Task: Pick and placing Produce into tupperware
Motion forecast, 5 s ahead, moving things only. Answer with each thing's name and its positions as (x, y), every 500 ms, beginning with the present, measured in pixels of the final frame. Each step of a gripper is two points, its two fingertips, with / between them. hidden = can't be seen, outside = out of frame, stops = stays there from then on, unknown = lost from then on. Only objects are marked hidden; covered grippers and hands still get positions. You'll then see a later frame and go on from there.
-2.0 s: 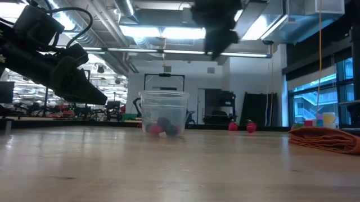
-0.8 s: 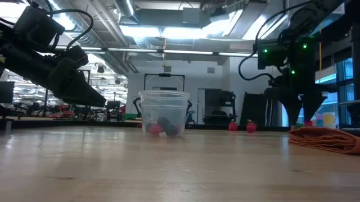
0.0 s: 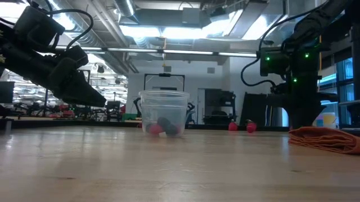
robot's right gripper: (296, 132)/(304, 130) (300, 131)/(300, 131) (299, 131)/(299, 131) (271, 113)/(273, 113) (264, 109)/(272, 108) (277, 118)/(285, 116) (286, 129)/(291, 125) (291, 136)/(294, 131) (295, 134)/(295, 134) (299, 137)/(299, 136) (289, 131)/(290, 131)

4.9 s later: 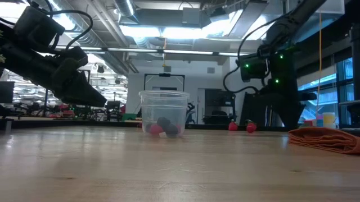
robot's right gripper: (290, 132)/(291, 132) (280, 129)/(281, 129) (278, 130)/(279, 130) (264, 129)/(272, 130) (272, 89)/(277, 92) (283, 75)/(275, 77) (279, 79)/(286, 76) (294, 103)/(308, 97) (293, 123)/(314, 120) (291, 132)/(313, 132) (290, 136)/(312, 136)

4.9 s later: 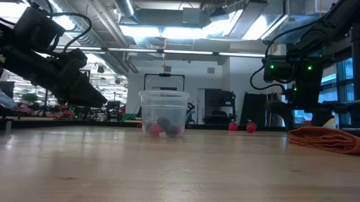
red toy strawberry: (304, 129) (302, 128) (302, 128) (252, 95) (211, 54) (181, 66) (172, 93) (174, 113) (175, 120) stops
robot's right gripper: (290, 136)/(312, 136) (294, 136)/(308, 136) (294, 136)/(305, 136) (237, 92)/(244, 95) (201, 39)/(205, 44) (166, 59)/(169, 64) (164, 101)/(166, 104) (162, 100)/(164, 103) (163, 83)/(166, 88) (216, 54)/(217, 58) (235, 74)/(239, 74)

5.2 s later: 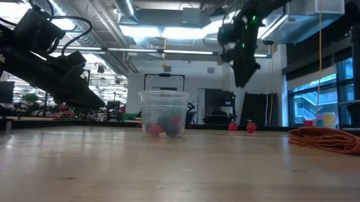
small dark red berry: (250, 130) (250, 130) (250, 130) hidden hidden hidden hidden hidden hidden hidden (162, 113)
robot's right gripper: (238, 87)/(242, 88) (241, 107)/(245, 107) (250, 127)/(255, 126) (250, 135)/(254, 134) (250, 135)/(252, 134) (224, 94)/(225, 95) (172, 31)/(172, 33) (153, 62)/(153, 64) (160, 106)/(160, 107) (161, 109)/(162, 110) (162, 108)/(162, 110)

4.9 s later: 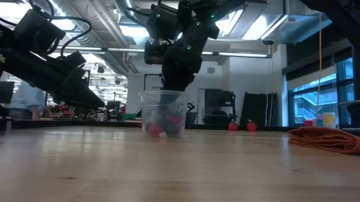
small dark red berry: (164, 112) (154, 120) stops
red toy strawberry: (251, 127) (251, 127) (251, 127) (251, 127) (251, 127) (251, 127) (251, 127) (251, 127) (243, 110) (223, 70) (202, 29)
robot's right gripper: (161, 109)/(162, 111) (169, 62)/(170, 67) (219, 42)/(223, 45) (232, 74)/(243, 76) (239, 103)/(251, 103) (244, 111)/(256, 111) (245, 131)/(259, 131) (247, 133)/(256, 132) (248, 132)/(253, 132) (246, 106)/(251, 106) (208, 37)/(210, 42)

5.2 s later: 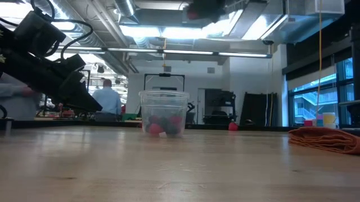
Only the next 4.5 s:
red toy strawberry: (194, 12) (166, 49) (166, 86) (165, 98) (165, 98) (161, 113) (160, 113) (152, 116) stops
robot's right gripper: (189, 14)/(190, 20) (165, 52)/(165, 56) (166, 91)/(165, 92) (166, 104)/(164, 105) (166, 104)/(164, 105) (167, 93)/(165, 96) (190, 37)/(189, 43) (208, 51)/(208, 54) (228, 91)/(224, 92) (230, 109)/(223, 106)

